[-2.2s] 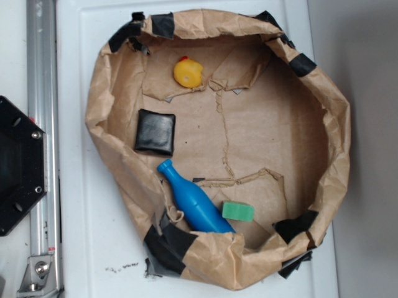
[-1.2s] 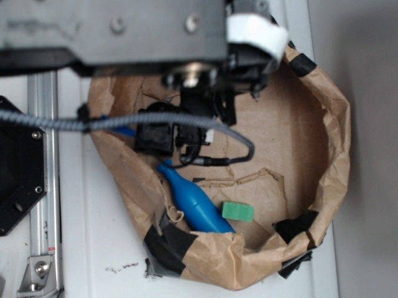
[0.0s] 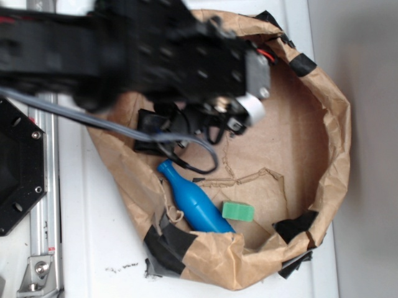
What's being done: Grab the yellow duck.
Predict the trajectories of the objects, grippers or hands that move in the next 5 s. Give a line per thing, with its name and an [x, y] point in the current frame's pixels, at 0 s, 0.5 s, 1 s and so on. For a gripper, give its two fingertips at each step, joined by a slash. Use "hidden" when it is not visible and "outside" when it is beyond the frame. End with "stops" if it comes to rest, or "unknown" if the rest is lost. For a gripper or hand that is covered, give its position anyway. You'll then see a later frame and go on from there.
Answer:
yellow rubber duck: hidden [188, 73] [186, 71] [187, 69] hidden hidden hidden hidden hidden hidden [195, 63]
black robot gripper: [183, 112]/[208, 70] [179, 88]/[203, 52] [180, 87]/[202, 51] [184, 86]/[207, 51] [192, 86]/[213, 53] [194, 87]/[214, 53] [187, 90]/[206, 53] [188, 93]/[201, 50] [189, 93]/[197, 49] [194, 93]/[199, 48] [204, 91]/[212, 48]

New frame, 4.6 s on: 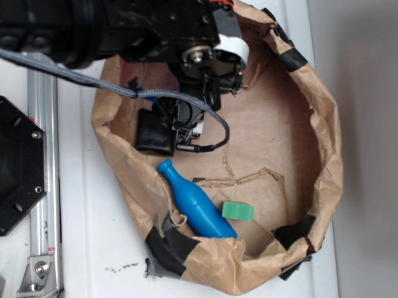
yellow rubber duck: hidden [195, 63] [176, 66] [167, 67] hidden [162, 73] [164, 70] [162, 69] [159, 68] [153, 71] [159, 78]
black leather wallet: [155, 132] [156, 132] [157, 132] [154, 139] [153, 143] stops
black robot gripper: [195, 93]/[200, 48] [206, 91]/[215, 47] [202, 90]/[216, 48] [183, 89]/[196, 47] [163, 82]/[175, 40] [156, 81]/[171, 41] [157, 81]/[170, 42] [164, 82]/[174, 48] [163, 81]/[170, 53] [156, 83]/[162, 59] [163, 90]/[168, 65]

